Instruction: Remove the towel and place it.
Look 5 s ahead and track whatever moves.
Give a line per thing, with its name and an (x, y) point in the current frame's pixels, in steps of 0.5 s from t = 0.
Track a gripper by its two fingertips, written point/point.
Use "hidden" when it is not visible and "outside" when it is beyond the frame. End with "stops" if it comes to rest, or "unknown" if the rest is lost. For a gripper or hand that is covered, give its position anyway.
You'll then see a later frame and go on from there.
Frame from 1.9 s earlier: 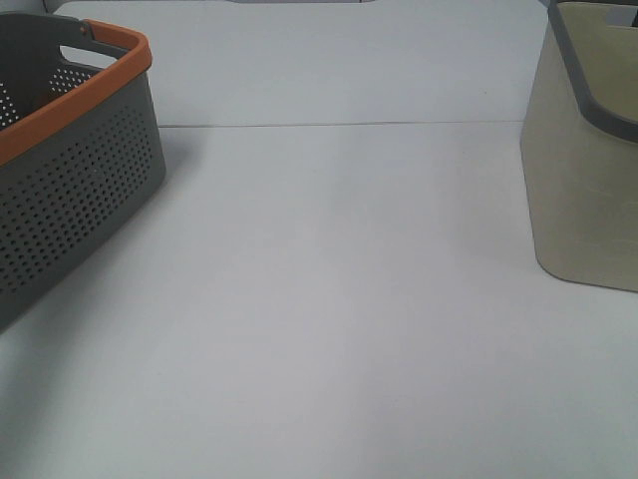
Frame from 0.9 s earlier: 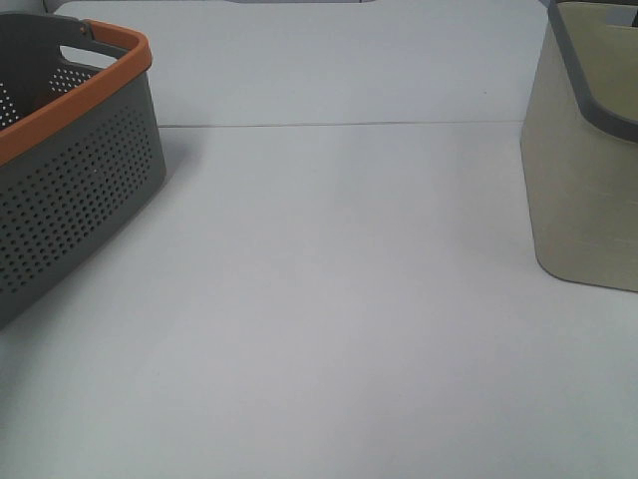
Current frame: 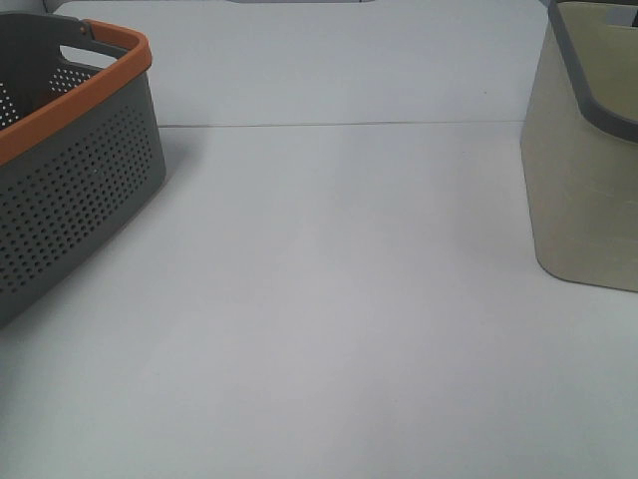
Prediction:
dark navy towel: hidden hidden hidden hidden (11, 114) (17, 93) (25, 69) (61, 47) (188, 61) (316, 75) (325, 83)
right gripper: outside outside outside outside outside outside outside outside outside (562, 186)/(558, 195) (497, 121)/(493, 130)

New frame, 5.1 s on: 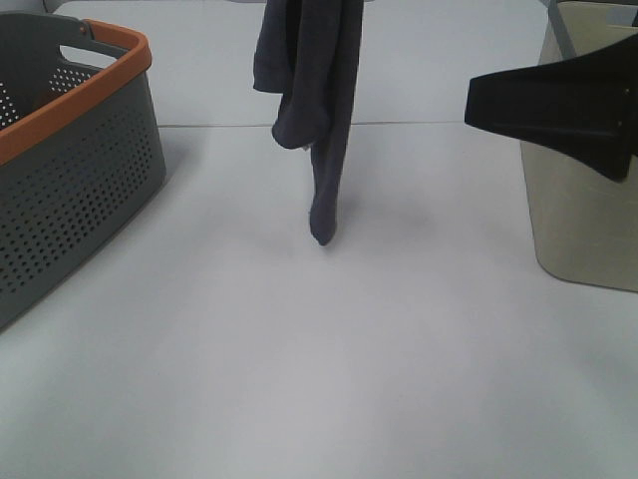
dark navy towel: (312, 85) (360, 88) (337, 89) (365, 95) (365, 97) (365, 100) (352, 100) (340, 99) (336, 98) (338, 101) (341, 105)
right gripper: (472, 95)/(467, 104) (441, 70)/(406, 99) (408, 35)/(383, 56) (385, 0)/(374, 6) (365, 0)/(354, 3) (343, 3)/(331, 4) (322, 47)/(308, 58) (304, 94)/(289, 114) (304, 142)/(292, 163) (307, 154)/(296, 175) (314, 176)/(309, 191)

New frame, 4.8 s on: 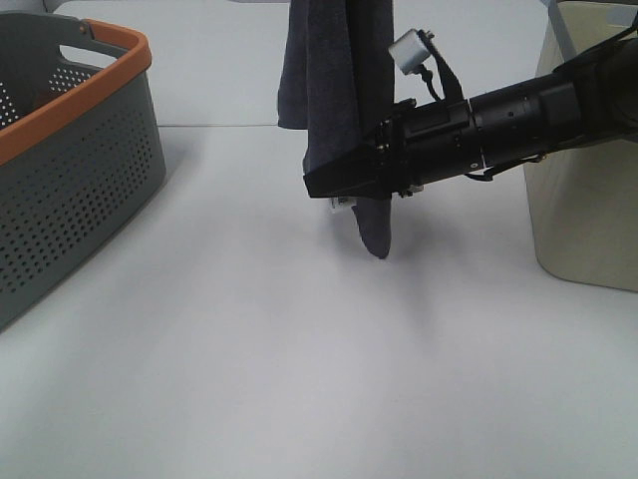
dark navy towel: (343, 103) (339, 107) (336, 112) (333, 122) (333, 126) (348, 102) (348, 86) (337, 62) (339, 66) (341, 78) (347, 126)
right gripper: (314, 168)/(306, 187) (314, 188)/(313, 198) (324, 177)/(325, 183) (358, 188)/(361, 194) (398, 179)/(404, 186) (470, 63)/(476, 71) (475, 10)/(480, 16) outside outside (432, 24)/(439, 29) (437, 114)/(444, 118)

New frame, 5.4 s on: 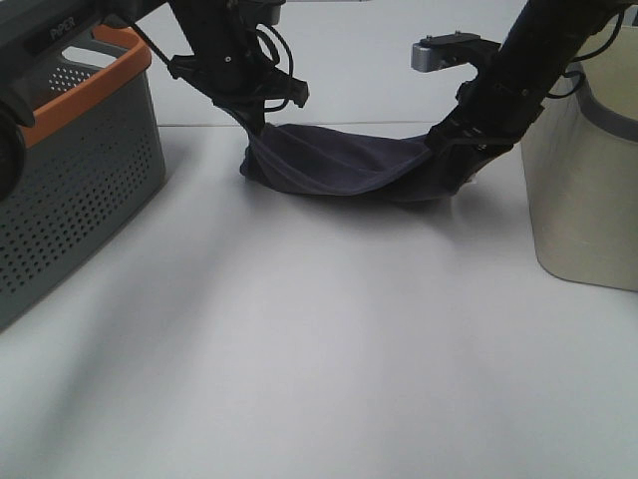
dark navy towel: (351, 165) (348, 194) (341, 213) (345, 226) (345, 240) stops
left gripper: (253, 135)/(260, 135) (238, 182)/(245, 183) (187, 254)/(196, 255) (187, 256)/(203, 260) (177, 241)/(221, 256) (157, 186)/(231, 208) (139, 101)/(222, 119) (43, 23)/(85, 34) outside outside outside
right gripper: (441, 186)/(449, 190) (443, 254)/(453, 258) (472, 274)/(481, 276) (473, 296)/(496, 294) (461, 291)/(511, 288) (459, 217)/(517, 225) (483, 89)/(550, 106) (538, 19)/(600, 47) outside outside outside

